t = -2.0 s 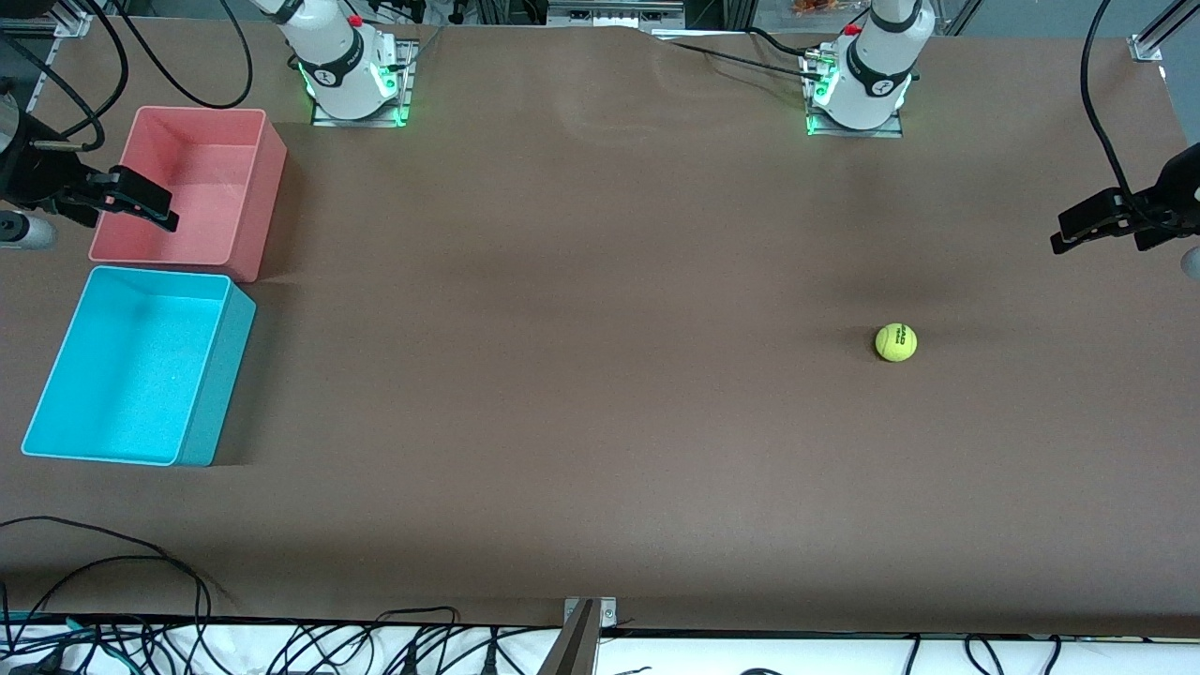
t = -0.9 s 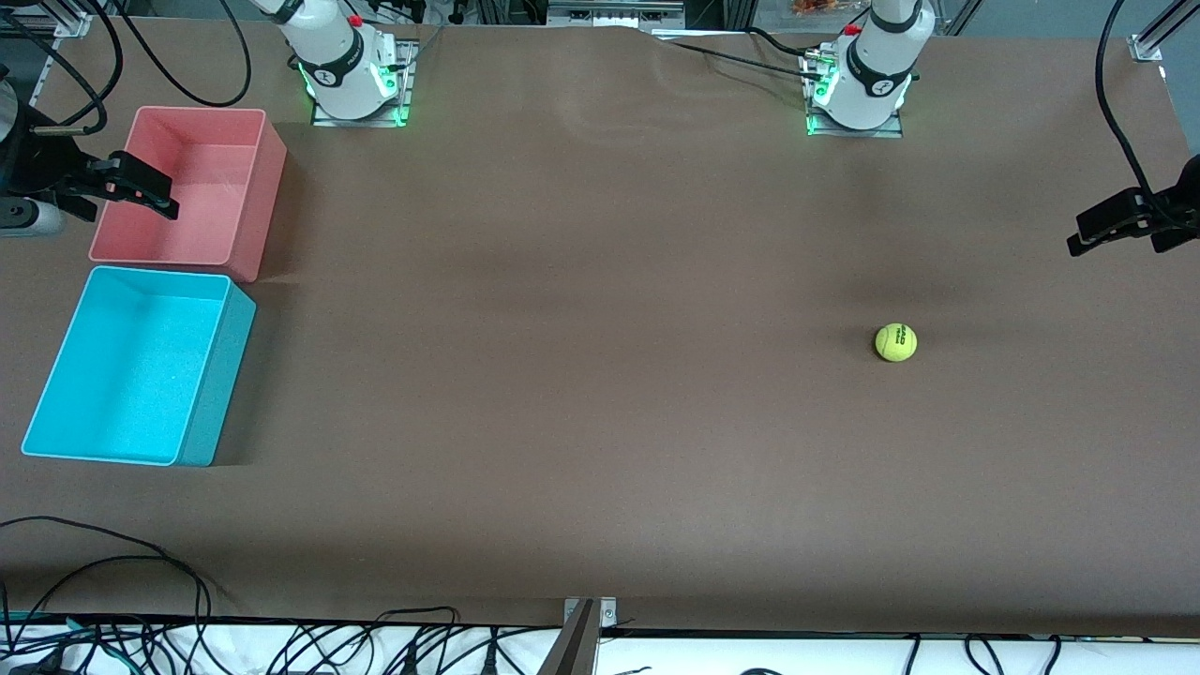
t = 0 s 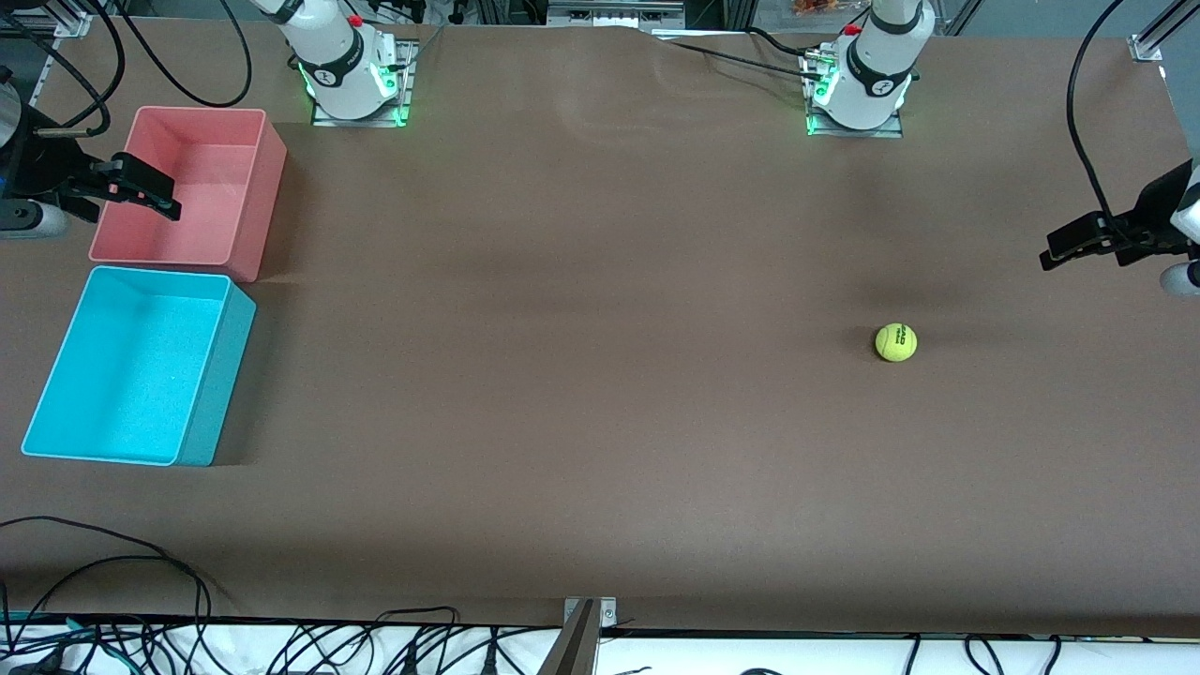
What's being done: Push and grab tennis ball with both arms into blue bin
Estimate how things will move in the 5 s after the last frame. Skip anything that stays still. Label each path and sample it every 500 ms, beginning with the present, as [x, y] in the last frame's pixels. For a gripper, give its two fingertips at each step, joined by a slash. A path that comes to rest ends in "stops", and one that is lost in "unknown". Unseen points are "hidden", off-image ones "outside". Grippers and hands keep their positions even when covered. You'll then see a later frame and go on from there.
yellow tennis ball: [896, 341] [896, 341] [896, 341] [896, 341] [896, 341] [896, 341] [896, 341] [895, 341] [869, 344] [807, 352] [729, 360]
right gripper: [1043, 266]/[1050, 240] [1001, 296]/[1007, 274] [973, 319]/[975, 296] [953, 336]/[952, 315] [941, 342]/[939, 322] [929, 345]/[926, 327] [917, 347]/[915, 330] [914, 347]/[912, 330] [888, 349]/[886, 332] [828, 354]/[826, 337] [832, 360]/[829, 345]

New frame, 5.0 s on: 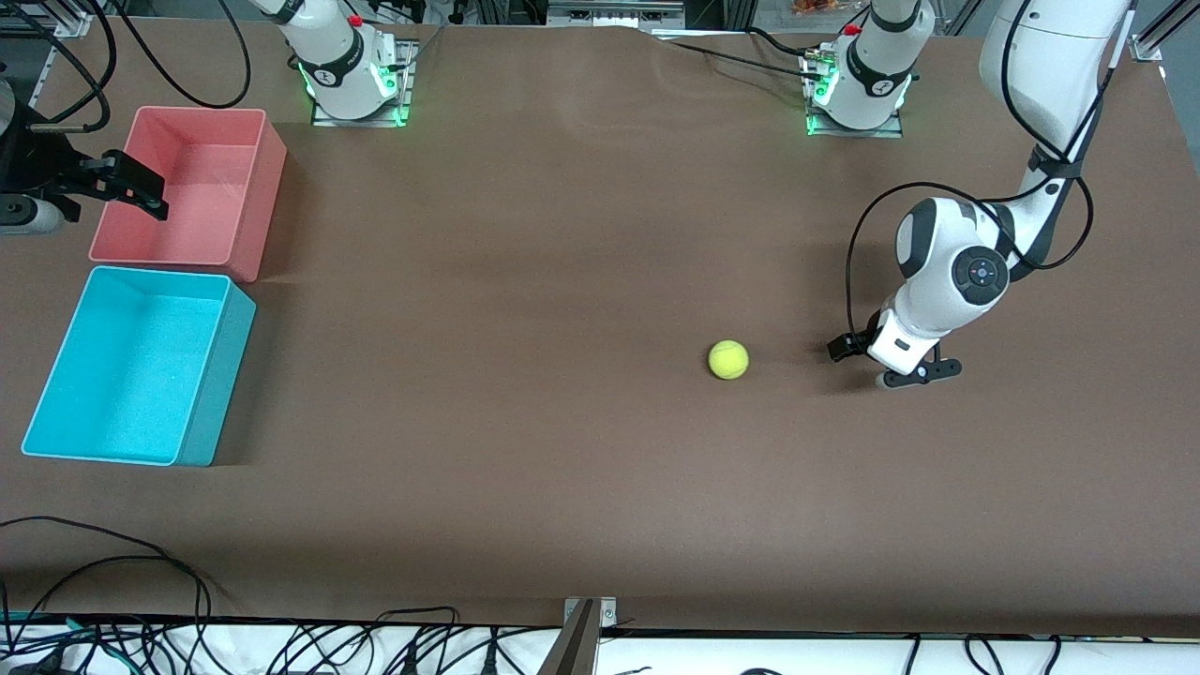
yellow tennis ball: [727, 360] [662, 364] [617, 373] [584, 376] [576, 386] [576, 388] [576, 388] [576, 388] [576, 388] [577, 390] [536, 368]
left gripper: [165, 216]/[161, 188] [165, 216]/[161, 188] [165, 216]/[161, 188] [195, 219]/[191, 190] [271, 249]/[270, 222] [413, 313]/[415, 290] [539, 349]/[546, 328] [586, 375]/[595, 355] [598, 390]/[609, 369] [597, 395]/[607, 375] [560, 371]/[569, 352]
right gripper: [832, 360]/[829, 345] [834, 360]/[831, 345] [834, 360]/[831, 345] [834, 360]/[831, 345] [834, 360]/[831, 345] [839, 363]/[834, 346] [874, 334]/[868, 313] [915, 297]/[911, 271] [991, 237]/[991, 205] [1060, 180]/[1066, 139] [1065, 171]/[1074, 126]

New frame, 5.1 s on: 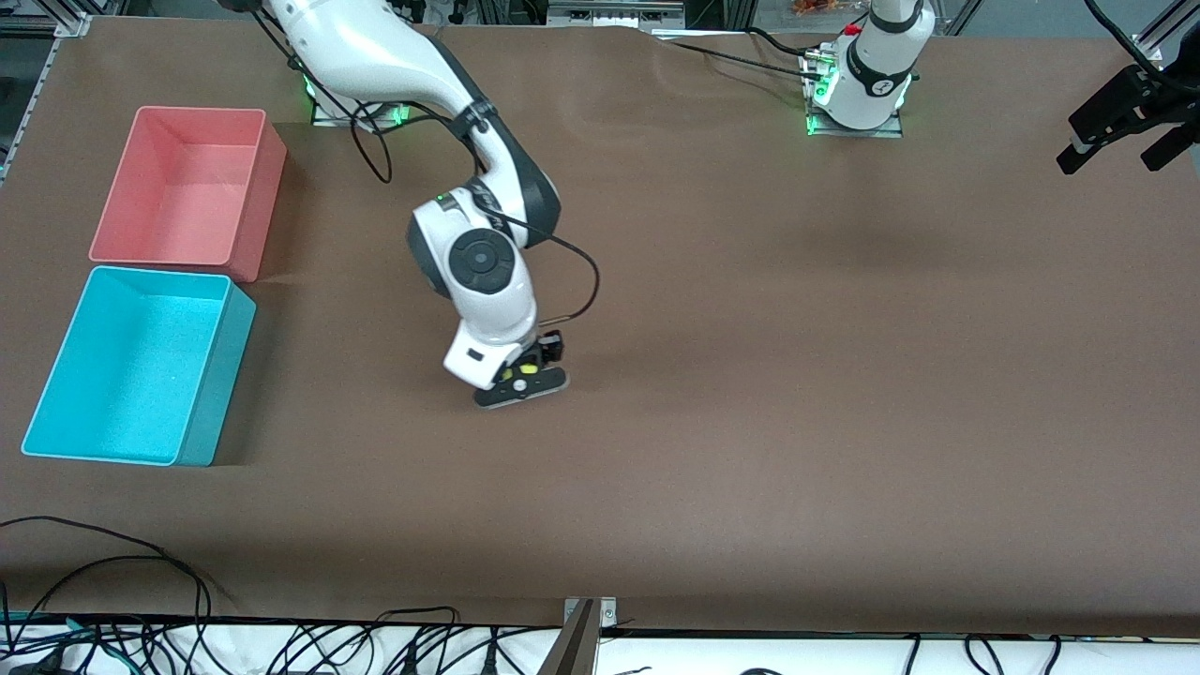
yellow tennis ball: [525, 362] [387, 336] [251, 309] [180, 297] [158, 291] [183, 304] [199, 307] stops
left gripper: [549, 364]/[559, 345] [417, 336]/[424, 316] [282, 315]/[283, 296] [211, 305]/[208, 286] [184, 298]/[180, 276] [210, 309]/[206, 287] [221, 311]/[219, 291] [182, 293]/[175, 273] [150, 265]/[141, 244] [144, 248]/[135, 222] [159, 214]/[152, 188]
right gripper: [1063, 171]/[1073, 126] [1036, 205]/[1044, 165] [1032, 217]/[1040, 181] [1041, 219]/[1046, 183] [1050, 221]/[1052, 186] [1043, 214]/[1044, 178] stops

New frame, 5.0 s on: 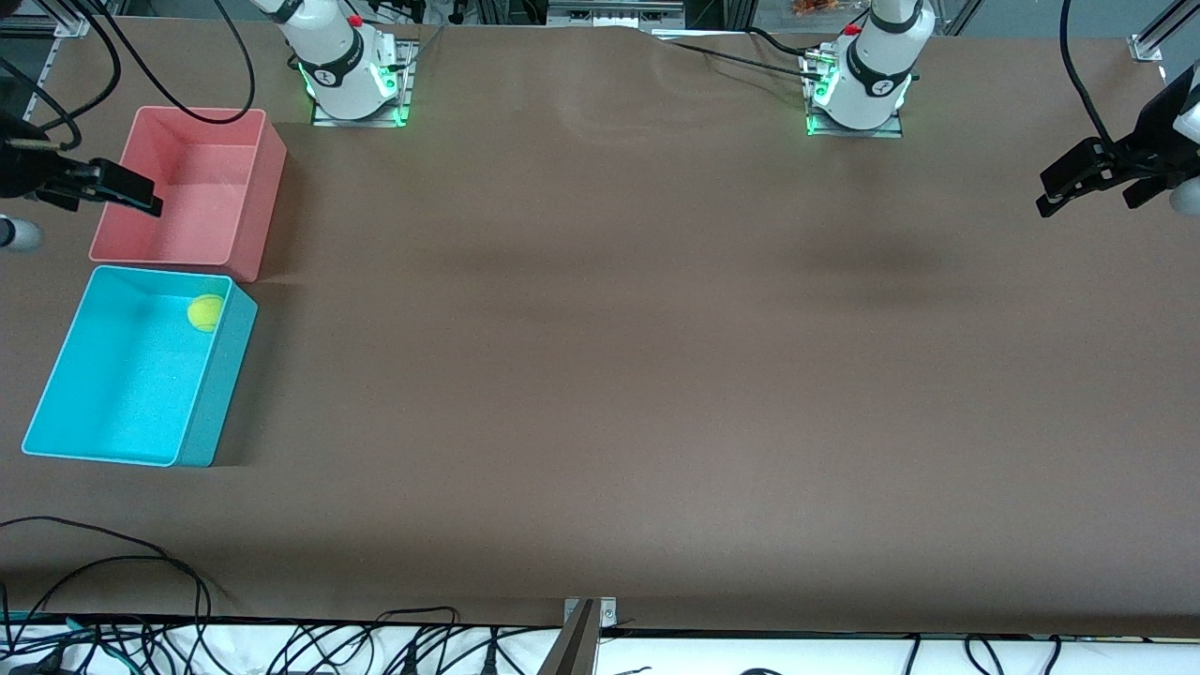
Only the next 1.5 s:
left gripper: [159, 214]/[152, 188] [153, 229]/[147, 201] [160, 258]/[156, 231] [161, 253]/[156, 227]

